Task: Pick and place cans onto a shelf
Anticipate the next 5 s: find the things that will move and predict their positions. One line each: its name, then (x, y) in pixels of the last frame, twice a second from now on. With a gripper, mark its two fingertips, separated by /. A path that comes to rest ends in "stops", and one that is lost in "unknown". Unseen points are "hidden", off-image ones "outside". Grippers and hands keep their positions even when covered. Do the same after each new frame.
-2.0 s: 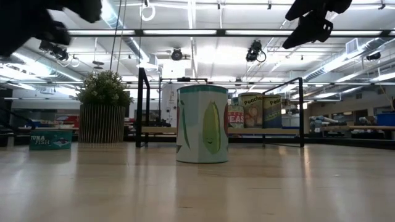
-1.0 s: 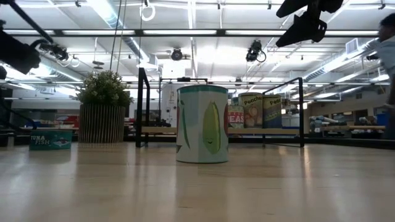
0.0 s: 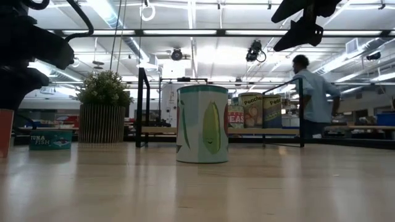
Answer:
small orange-red can: (2, 133) (109, 82) (181, 67) hidden hidden hidden hidden hidden hidden hidden hidden
robot's left gripper: outside (109, 86)/(112, 67) (182, 64)/(194, 52) (199, 91)/(208, 84) (210, 104)/(218, 100) (217, 111)/(223, 109) (218, 111)/(224, 110) (218, 111)/(223, 111) (220, 110)/(225, 110) stops
robot's right gripper: (272, 24)/(274, 51) (274, 27)/(274, 52) (272, 24)/(273, 50) (263, 33)/(269, 57) (259, 39)/(268, 62) stops

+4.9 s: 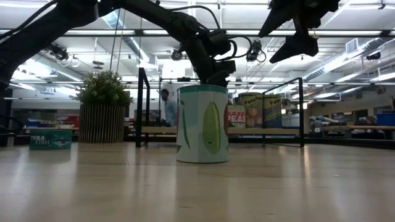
robot's left gripper: (223, 108)/(228, 108) (215, 109)/(221, 112) (214, 109)/(219, 113) (212, 110)/(218, 114) (211, 106)/(216, 114) (211, 107)/(215, 114) (192, 104)/(196, 115) (196, 91)/(206, 89) (178, 98)/(191, 99) (181, 115)/(195, 118) (190, 108)/(202, 117)
robot's right gripper: (259, 38)/(270, 62) (259, 38)/(270, 62) (259, 38)/(270, 62) (257, 36)/(268, 61) (257, 37)/(268, 61) (256, 37)/(268, 61) (258, 33)/(268, 58) (273, 26)/(282, 50) (272, 27)/(282, 50) (270, 25)/(280, 49) (270, 24)/(280, 48)

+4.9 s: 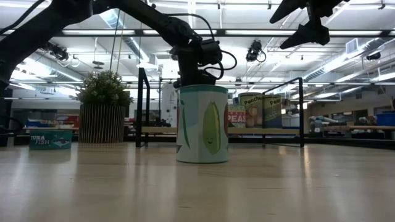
robot's left gripper: (189, 109)/(199, 118) (197, 111)/(211, 115) (199, 111)/(211, 115) (202, 110)/(208, 107) (208, 107)/(219, 114) (212, 108)/(223, 113) (214, 103)/(228, 109) (213, 88)/(226, 85) (183, 85)/(202, 76) (124, 72)/(137, 65) (128, 63)/(126, 48)
robot's right gripper: (270, 24)/(280, 48) (268, 22)/(279, 47) (268, 22)/(279, 47) (270, 25)/(280, 48) (270, 23)/(279, 47) (269, 22)/(278, 46) (269, 21)/(278, 46) (269, 6)/(277, 33) (275, 5)/(281, 33) outside/(277, 21) outside/(274, 21)

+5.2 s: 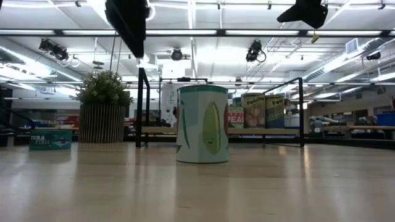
white vegetable can with teal rim: (202, 124) (202, 124) (202, 124) (202, 124) (202, 124) (203, 124) (206, 125) (210, 125) (209, 108) (208, 90) (209, 100)
robot's left gripper: (135, 57)/(136, 40) (116, 37)/(113, 30) (96, 21)/(91, 18) (89, 0)/outside (81, 19)/(80, 15) (71, 15)/(70, 9) stops
robot's right gripper: outside/(277, 21) outside/(259, 24) outside/(215, 7) outside/(201, 28) (199, 35)/(196, 61) (179, 65)/(174, 77) (199, 102)/(186, 106) (193, 118)/(206, 120) (187, 119)/(210, 122) (193, 84)/(212, 90) (197, 94)/(212, 97)

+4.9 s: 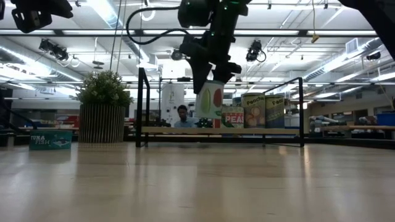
white vegetable can with teal rim: (209, 99) (209, 102) (210, 110) stops
teal tuna fish can: (51, 139) (51, 139) (51, 139) (51, 139) (51, 139) (51, 139) (51, 139) (51, 139) (52, 139) (61, 136) (64, 140)
robot's left gripper: (71, 16)/(71, 11) (72, 12)/(71, 7) (74, 13)/(74, 7) (75, 12)/(74, 6) (75, 9)/(75, 4) (41, 44)/(36, 34) (27, 93)/(21, 89) (48, 109)/(49, 110) (49, 124)/(49, 126) (47, 133)/(49, 133) (61, 133)/(61, 129)
robot's right gripper: (197, 93)/(212, 97) (197, 96)/(211, 98) (199, 103)/(212, 105) (196, 102)/(211, 104) (199, 103)/(214, 102) (184, 68)/(199, 73) (208, 55)/(216, 62) (213, 19)/(221, 33) (221, 2)/(231, 19) stops

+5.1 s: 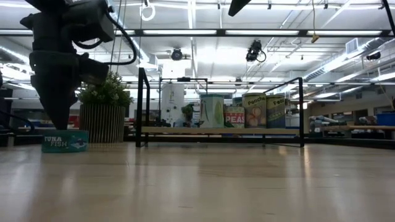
teal tuna fish can: (65, 141) (68, 142) (70, 142) (70, 142) (70, 142) (86, 131) (126, 103) (181, 80) (191, 93) (187, 107) (189, 117)
robot's left gripper: (62, 133)/(62, 128) (86, 112)/(83, 93) (25, 125)/outside (41, 153)/(15, 151) (73, 148)/(67, 145) (73, 151)/(66, 152) (117, 123)/(121, 111) (174, 94)/(187, 82) (183, 103)/(195, 98) (184, 112)/(191, 111) (185, 123)/(191, 124)
robot's right gripper: outside/(231, 16) outside/(229, 15) outside/(228, 16) outside/(226, 15) outside/(225, 14) outside/(224, 14) (241, 12)/(245, 22) (251, 13)/(253, 21) (277, 3)/(277, 15) (273, 16)/(278, 25) (264, 20)/(273, 29)

